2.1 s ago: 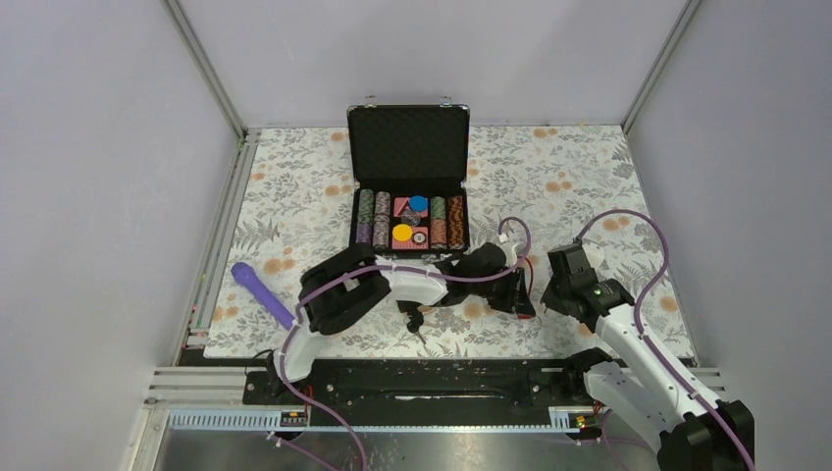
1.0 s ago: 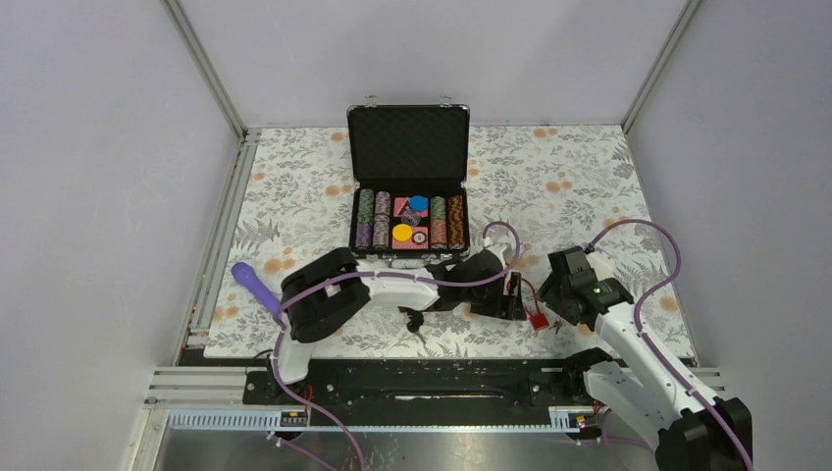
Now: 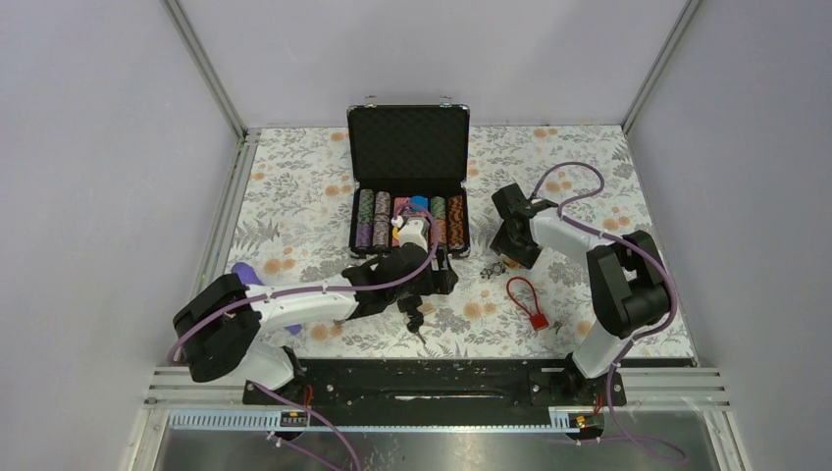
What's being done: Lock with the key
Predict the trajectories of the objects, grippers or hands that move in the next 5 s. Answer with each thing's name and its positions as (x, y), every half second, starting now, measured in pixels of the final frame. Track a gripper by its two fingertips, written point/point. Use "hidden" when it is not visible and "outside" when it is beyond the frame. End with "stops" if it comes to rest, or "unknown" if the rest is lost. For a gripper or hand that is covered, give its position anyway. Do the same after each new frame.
small brass padlock: (511, 260) (509, 259) (498, 246) (486, 234) (467, 233) (448, 236) (433, 240) (419, 258) (409, 285) (409, 292) (409, 292)
silver keys on ring: (494, 269) (493, 269) (488, 262) (482, 256) (466, 257) (448, 260) (431, 264) (412, 280) (399, 306) (400, 314) (400, 315)
robot's left gripper: (428, 276)/(456, 276) (422, 274)/(450, 274) (421, 270)/(449, 270) (410, 232)/(436, 228) (433, 213)/(453, 213) (444, 219)/(451, 218) (443, 222)/(444, 223) (443, 244)/(444, 245) (428, 283)/(427, 285) (426, 289)/(425, 291) (423, 293)/(423, 295)
robot's right gripper: (502, 254)/(523, 265) (508, 256)/(518, 262) (507, 247)/(517, 253) (488, 228)/(499, 232) (451, 231)/(461, 229) (439, 236)/(449, 233) (433, 240)/(459, 228) (442, 258)/(461, 232) (421, 280)/(422, 253) (417, 282)/(415, 266) (416, 276)/(416, 276)

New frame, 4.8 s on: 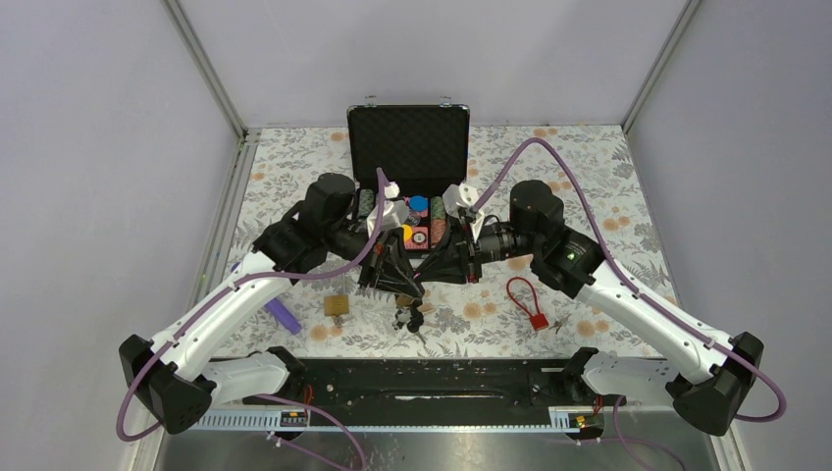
small brass padlock: (408, 294) (412, 287) (415, 277) (417, 294) (424, 302) (428, 265) (427, 232) (427, 223) (430, 224) (428, 237) (426, 250)
silver keys on ring: (400, 316) (401, 310) (407, 298) (407, 309) (412, 320) (415, 299) hidden (405, 252) (408, 250) (405, 261) (403, 271)
robot's left gripper: (424, 293)/(423, 294) (428, 282)/(421, 298) (429, 275)/(425, 288) (428, 277)/(419, 299) (427, 254)/(423, 285) (428, 247)/(428, 277) (428, 220)/(427, 239) (428, 219)/(427, 234) (429, 224)/(429, 228) (424, 235)/(425, 239) (422, 254)/(422, 259)
robot's right gripper: (416, 277)/(415, 274) (421, 265)/(421, 265) (426, 261)/(426, 261) (431, 280)/(431, 280) (436, 290)/(436, 290) (441, 252)/(441, 252) (447, 221)/(447, 221) (450, 210)/(450, 210) (448, 215)/(452, 208) (449, 247)/(463, 225) (446, 257)/(452, 243)

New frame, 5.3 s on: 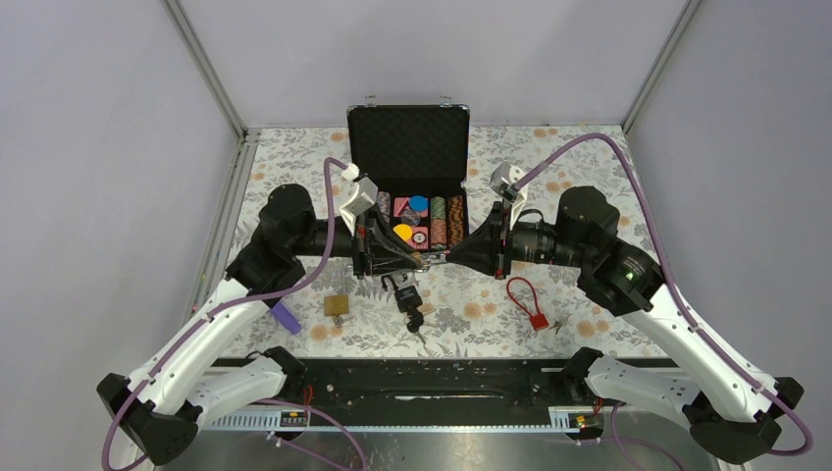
small brass padlock: (425, 259) (426, 254) (425, 254) (425, 264) (423, 280) (416, 280) (406, 267) (409, 233) (414, 198) (416, 186) (414, 197)
silver keys on ring: (402, 277) (405, 274) hidden hidden (408, 301) (401, 304) (393, 290) (402, 264) (414, 239) (419, 230) (422, 238)
robot's left gripper: (422, 257)/(422, 262) (427, 256)/(427, 260) (428, 251)/(428, 254) (420, 235)/(428, 261) (426, 255)/(430, 284) (430, 279)/(430, 290) (431, 275)/(432, 280) (441, 216)/(444, 220) (435, 188)/(437, 192) stops
robot's right gripper: (446, 254)/(447, 254) (444, 250)/(444, 250) (437, 239)/(437, 239) (440, 254)/(440, 254) (435, 270)/(435, 270) (429, 268)/(429, 268) (422, 269)/(430, 253) (447, 244)/(467, 223) (428, 227)/(437, 205) (417, 218)/(417, 208) (417, 219)/(417, 219)

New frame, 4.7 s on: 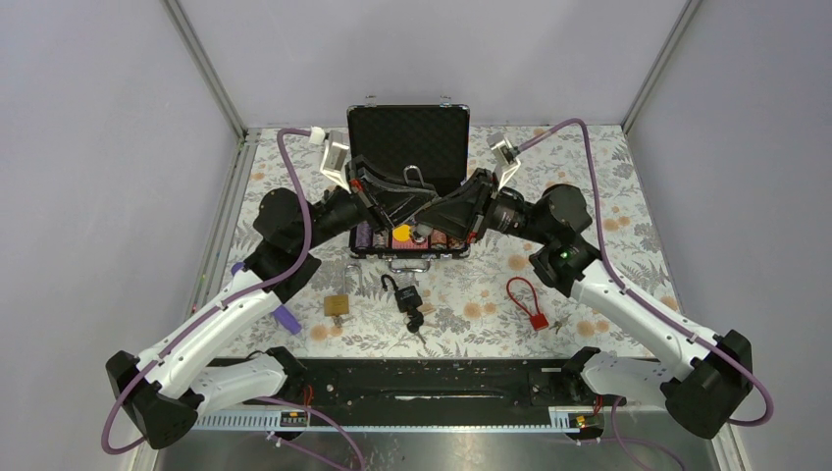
small brass padlock: (416, 186) (414, 202) (379, 181) (435, 187) hidden (511, 250) (511, 249) (511, 247) hidden (511, 247) (511, 247)
silver keys on ring: (419, 230) (424, 242) (434, 276) (491, 253) (529, 255) (535, 257) (530, 254) (525, 251) hidden (525, 251) hidden
robot's left gripper: (435, 187)/(437, 191) (437, 197)/(439, 201) (404, 179)/(406, 183) (432, 179)/(435, 181) (512, 227)/(516, 227) (511, 248)/(516, 248) (498, 241)/(518, 241) (454, 231)/(477, 231) (365, 246)/(405, 242) (323, 250)/(363, 242) (317, 253)/(358, 246)
robot's right gripper: (416, 214)/(416, 212) (419, 227)/(419, 227) (423, 266)/(423, 266) (463, 234)/(463, 234) (531, 237)/(531, 237) (537, 241)/(538, 241) (524, 233)/(534, 238) (517, 230)/(534, 240) (449, 268)/(483, 268) (393, 294)/(426, 282) (400, 304)/(425, 292)

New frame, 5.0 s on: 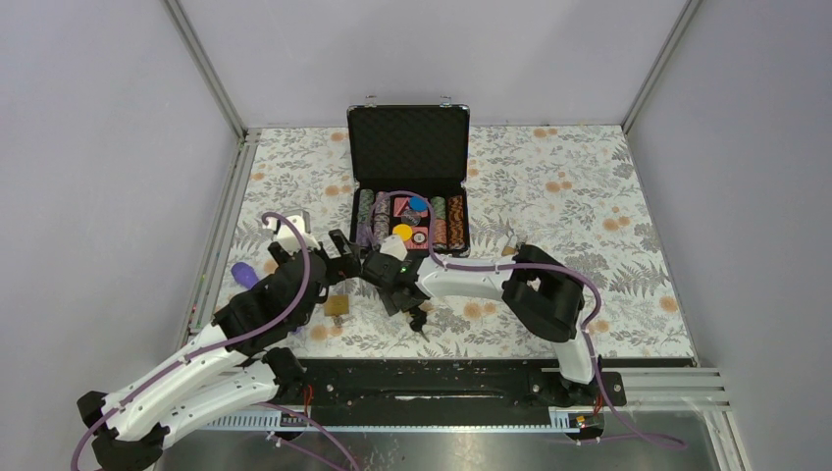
black padlock: (404, 294) hidden hidden (424, 243) (423, 242) (423, 241) (421, 239) (421, 243) (420, 243) (418, 246) (422, 259)
black-headed keys: (417, 323) (420, 318) (420, 297) (425, 280) hidden hidden hidden hidden hidden (397, 284) hidden
robot's left gripper: (317, 253)/(357, 246) (322, 253)/(362, 247) (342, 247)/(376, 250) (391, 243)/(420, 260) (411, 233)/(441, 249) (426, 232)/(439, 236) (419, 236)/(431, 239) (410, 244)/(419, 252) (409, 241)/(418, 251) (413, 245)/(420, 255) (411, 260)/(415, 272)
robot's right gripper: (400, 304)/(425, 292) (402, 303)/(424, 292) (402, 265)/(423, 261) (416, 239)/(433, 247) (426, 228)/(439, 244) (423, 224)/(434, 241) (440, 214)/(454, 237) (451, 218)/(476, 232) (435, 233)/(445, 237) (431, 232)/(442, 229) (451, 275)/(470, 247)

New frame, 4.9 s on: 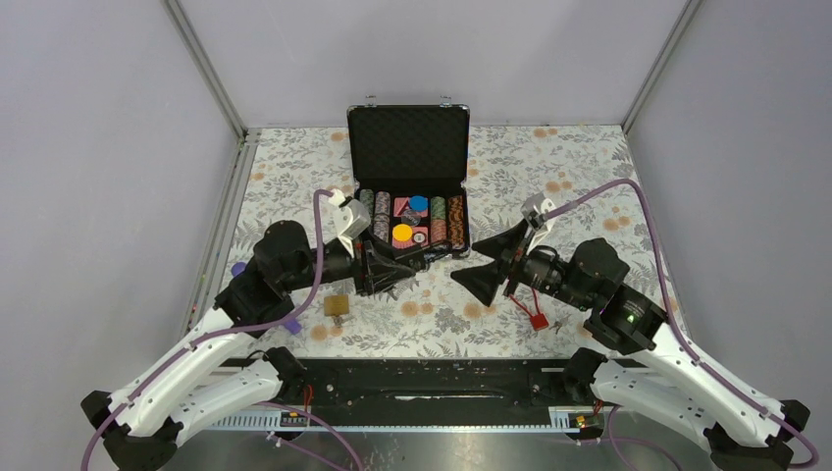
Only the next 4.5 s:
black padlock: (422, 256) (421, 285) (422, 284) (422, 278) (422, 275) (424, 271) (425, 267) (424, 267) (419, 265) (416, 255)
robot's left gripper: (411, 257)/(415, 269) (413, 283)/(413, 296) (413, 288)/(413, 302) (418, 265)/(416, 303) (431, 262)/(427, 286) (431, 264)/(430, 275) (429, 260)/(431, 269) (420, 259)/(422, 268) (419, 256)/(420, 266) (422, 245)/(424, 253)
robot's right gripper: (451, 271)/(471, 245) (445, 286)/(449, 273) (441, 292)/(441, 285) (440, 282)/(440, 281) (446, 275)/(446, 274) (446, 273)/(446, 272) (448, 270)/(454, 251) (446, 273)/(455, 252) (445, 267)/(446, 265) (439, 254)/(439, 254)

